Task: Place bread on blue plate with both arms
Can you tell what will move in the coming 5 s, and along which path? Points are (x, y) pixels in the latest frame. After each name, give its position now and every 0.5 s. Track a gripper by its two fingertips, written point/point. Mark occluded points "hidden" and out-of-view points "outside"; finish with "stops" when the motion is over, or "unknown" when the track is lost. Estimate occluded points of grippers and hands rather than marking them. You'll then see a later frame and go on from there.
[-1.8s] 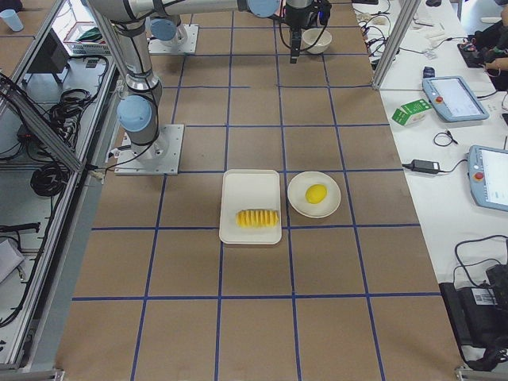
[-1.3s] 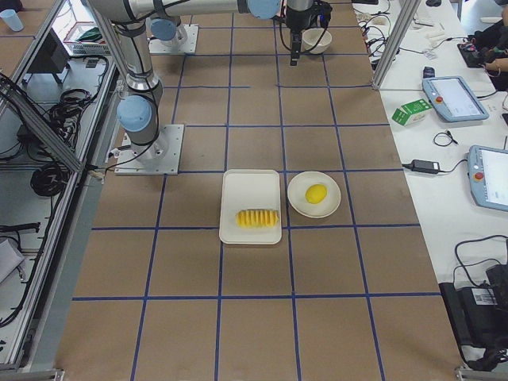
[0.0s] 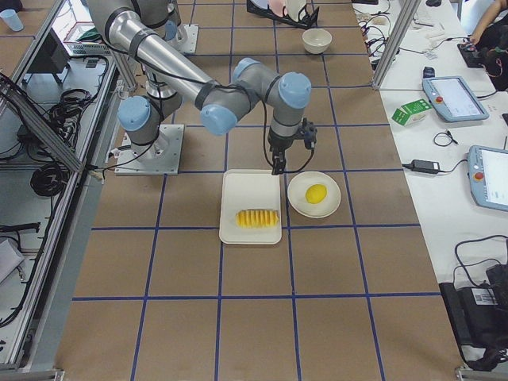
yellow ridged bread: (258, 217) (258, 217) (258, 217) (258, 217) (258, 217) (258, 217) (258, 216) (258, 215) (259, 210) (260, 205) (264, 185)
right gripper: (276, 175)/(279, 167) (272, 195)/(275, 185) (268, 215)/(270, 202) (264, 231)/(266, 217) (264, 230)/(265, 216) (264, 228)/(265, 215) (265, 225)/(266, 214) (265, 222)/(266, 214) (266, 216)/(267, 208) (268, 211)/(268, 203) (271, 189)/(272, 182)

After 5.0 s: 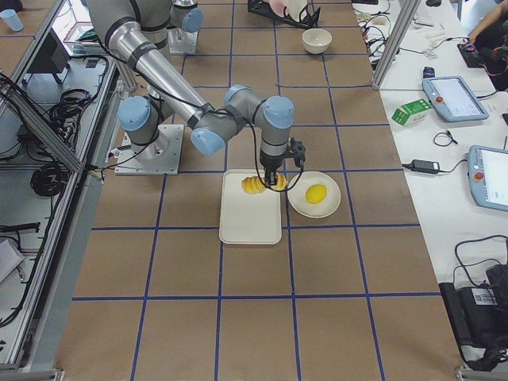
yellow ridged bread: (264, 183) (273, 163) (282, 143) (287, 123) (287, 106) (284, 95) (282, 84) (281, 77) (281, 71) (280, 78) (279, 87)
blue plate: hidden hidden hidden (294, 42) (289, 66) (285, 75) (282, 85) stops
right gripper: (271, 187)/(272, 180) (280, 166)/(281, 159) (288, 145)/(289, 139) (293, 125)/(294, 119) (292, 108)/(292, 102) (289, 97)/(289, 91) (285, 86)/(286, 80) (285, 79)/(285, 74) (286, 74)/(286, 68) (291, 71)/(292, 65) (298, 69)/(299, 63)
left gripper: outside outside outside (287, 32)/(287, 28) (284, 54)/(284, 49) (281, 59)/(281, 54) (278, 65)/(278, 59) outside outside outside outside

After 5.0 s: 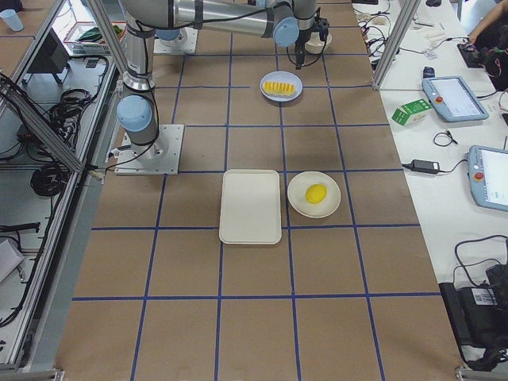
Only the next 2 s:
right gripper: (298, 69)/(300, 63) (295, 69)/(296, 63) (291, 70)/(292, 63) stops

